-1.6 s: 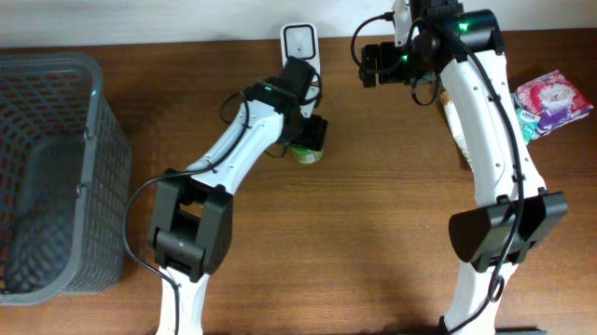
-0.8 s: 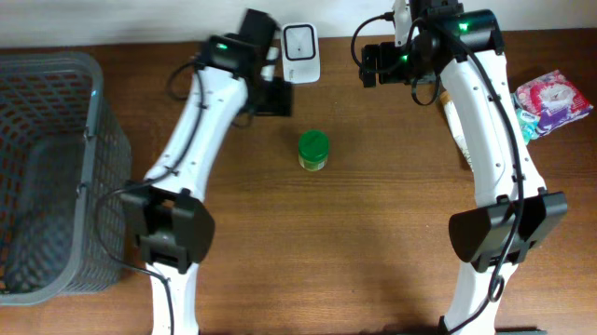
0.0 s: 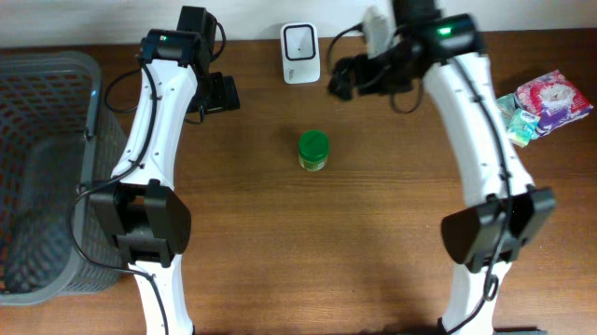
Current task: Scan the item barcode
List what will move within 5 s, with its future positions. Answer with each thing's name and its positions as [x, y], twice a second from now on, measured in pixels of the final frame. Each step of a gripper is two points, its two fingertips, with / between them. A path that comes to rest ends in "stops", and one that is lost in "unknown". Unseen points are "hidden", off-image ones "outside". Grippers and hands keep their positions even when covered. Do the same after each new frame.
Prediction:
green-lidded jar: [313, 151] [317, 151] [321, 151] [323, 151] [322, 149] hidden hidden [302, 12] [503, 88] [563, 138] [541, 144]
robot's right gripper: [333, 85]/[373, 81] [290, 151]/[324, 129] [291, 158]/[324, 138] [309, 156]/[339, 143] [310, 158]/[331, 145] [300, 95]/[320, 89] [282, 4]/outside [298, 18]/[318, 16] [506, 77]/[525, 90] [550, 135]/[565, 151] [555, 95]/[585, 131]

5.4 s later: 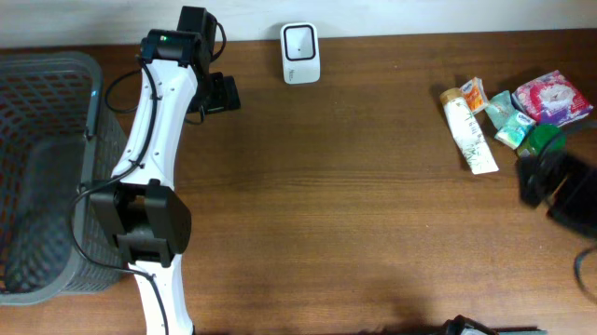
robot's left gripper: [183, 116]/[228, 106] [183, 116]/[228, 106] [183, 116]/[228, 106] [183, 116]/[228, 106] [183, 116]/[228, 106] [183, 116]/[228, 106] [183, 116]/[228, 106] [183, 116]/[228, 106] [249, 119]/[294, 119] [246, 177]/[293, 183] [253, 202]/[293, 226]
robot's right gripper: [523, 150]/[574, 177] [504, 188]/[556, 215] [417, 219]/[465, 204] [410, 214]/[459, 193] [421, 201]/[470, 193] [424, 202]/[473, 199] stops

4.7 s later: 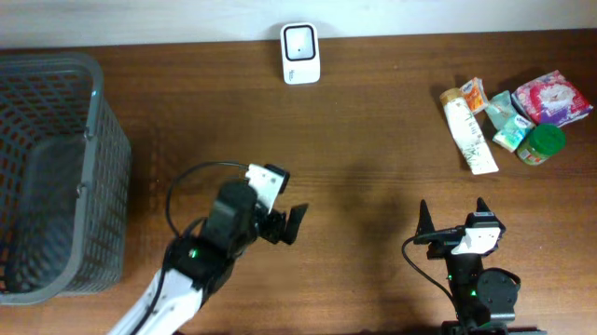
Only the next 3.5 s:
robot's left gripper: [264, 185]/[304, 205] [238, 210]/[279, 233] [181, 209]/[229, 217] [147, 213]/[196, 210] stops

